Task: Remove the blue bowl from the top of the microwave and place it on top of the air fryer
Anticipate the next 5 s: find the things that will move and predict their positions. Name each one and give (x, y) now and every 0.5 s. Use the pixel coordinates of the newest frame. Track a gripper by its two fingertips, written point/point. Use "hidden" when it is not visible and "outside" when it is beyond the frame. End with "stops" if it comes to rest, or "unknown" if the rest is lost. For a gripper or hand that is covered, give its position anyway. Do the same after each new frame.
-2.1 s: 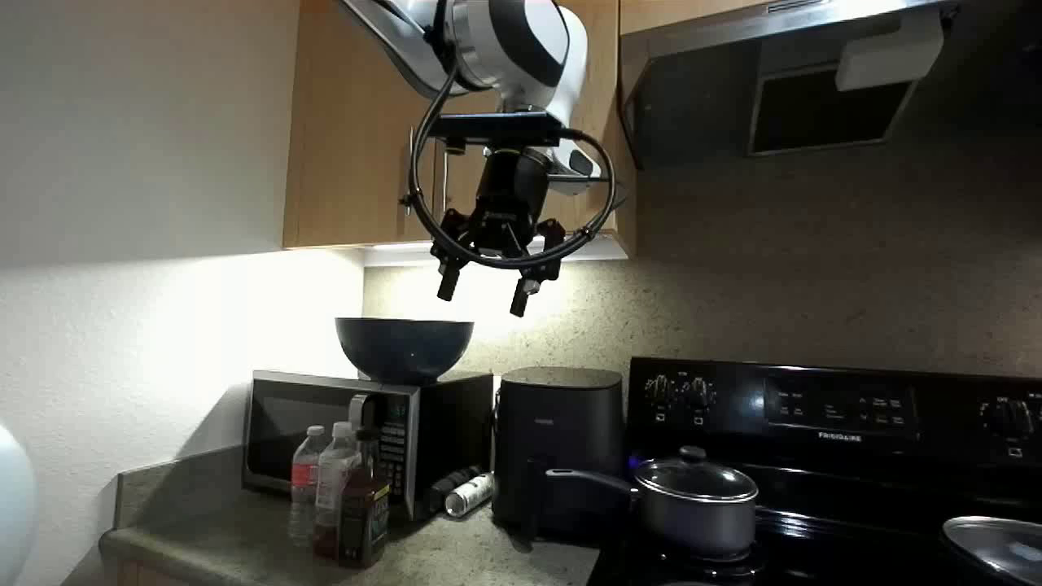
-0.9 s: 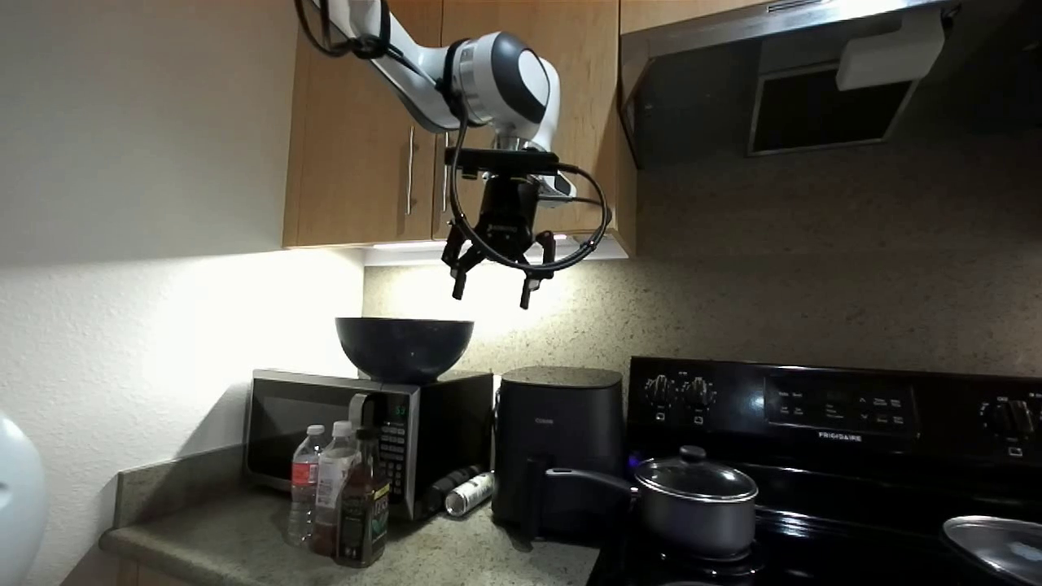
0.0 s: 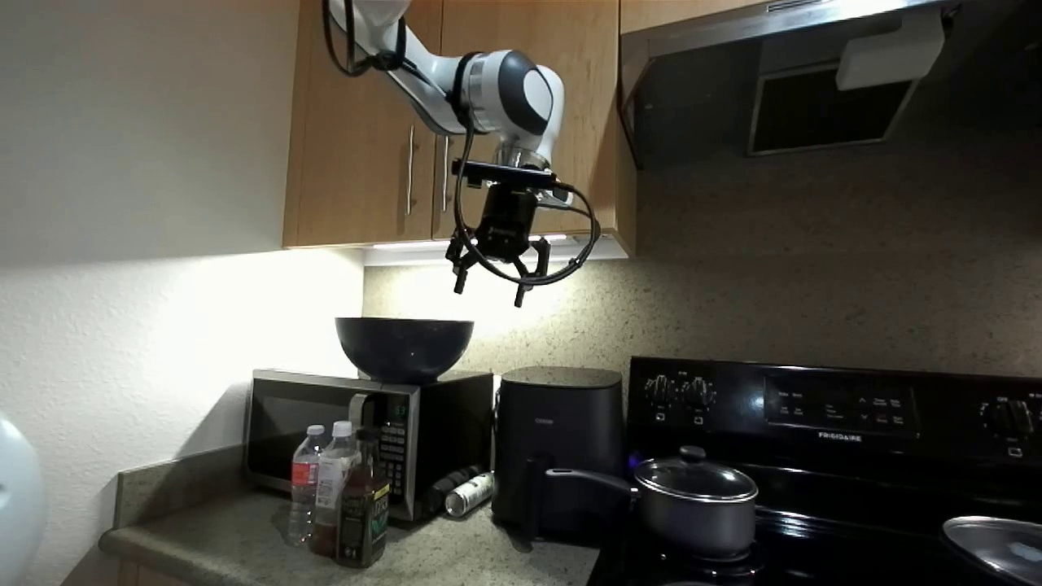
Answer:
blue bowl: (404, 348) (404, 348) (404, 348) (404, 348) (404, 348) (405, 348) (420, 345) (438, 346) (456, 346) (478, 347) (547, 348)
gripper: (516, 307)/(462, 295) (509, 315)/(461, 303) (496, 311)/(455, 295) (483, 322)/(449, 307) (478, 338)/(450, 325) (471, 342)/(460, 337) (477, 337)/(475, 336) (503, 328)/(500, 327) (501, 325)/(500, 323) (497, 336)/(496, 335) (552, 339)/(551, 338)

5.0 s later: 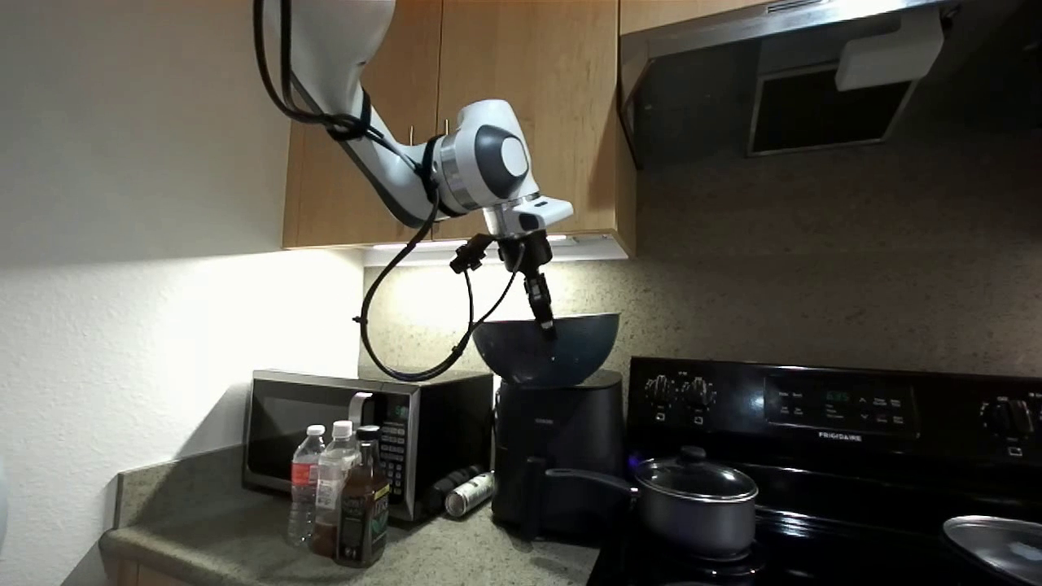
blue bowl: (547, 348) (538, 335) (528, 322) (520, 310) (536, 322) (546, 335) (556, 347) stops
gripper: (552, 339)/(551, 338) (596, 333)/(595, 332) (583, 328)/(583, 326) (535, 320)/(534, 318) (550, 331)/(549, 329) (558, 339)/(558, 337) (570, 342)/(570, 340) (579, 337)/(577, 334) (581, 336)/(574, 322) (576, 330)/(565, 310) (564, 313)/(553, 294)

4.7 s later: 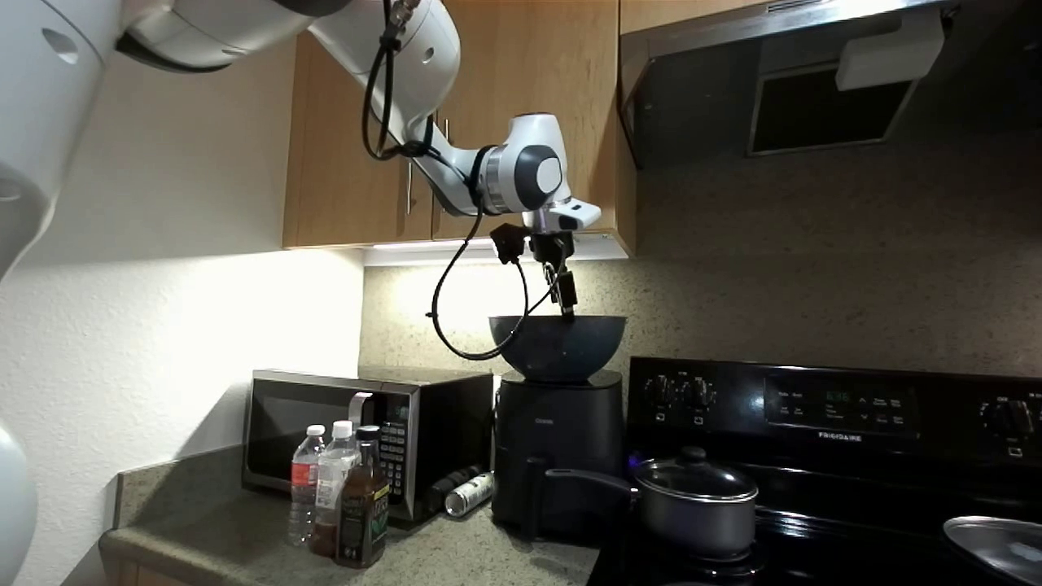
gripper: (569, 322)/(558, 303) (563, 309)/(553, 290) (554, 306)/(545, 287) (499, 286)/(494, 272) (479, 281)/(476, 269) (465, 317)/(454, 303) (489, 358)/(473, 344) (528, 352)/(517, 331) (543, 357)/(536, 332) (556, 362)/(551, 336) (564, 364)/(559, 336)

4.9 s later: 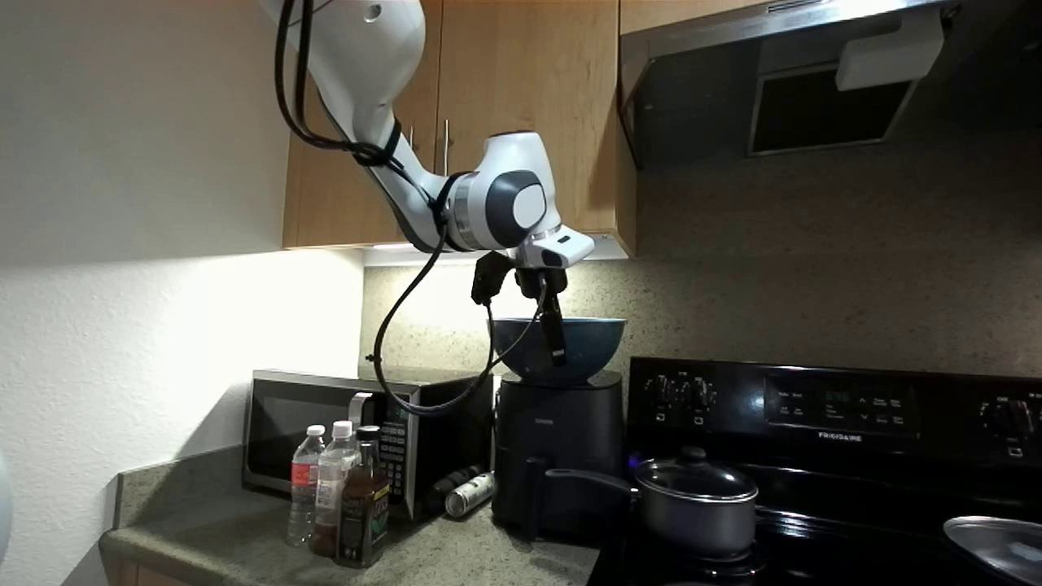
gripper: (561, 364)/(556, 337) (566, 363)/(562, 335) (552, 363)/(548, 335) (561, 361)/(557, 332) (592, 372)/(584, 341) (608, 374)/(598, 343) (602, 378)/(594, 348) (576, 371)/(570, 342) (510, 366)/(510, 338) (504, 351)/(505, 327) (505, 337)/(503, 317)

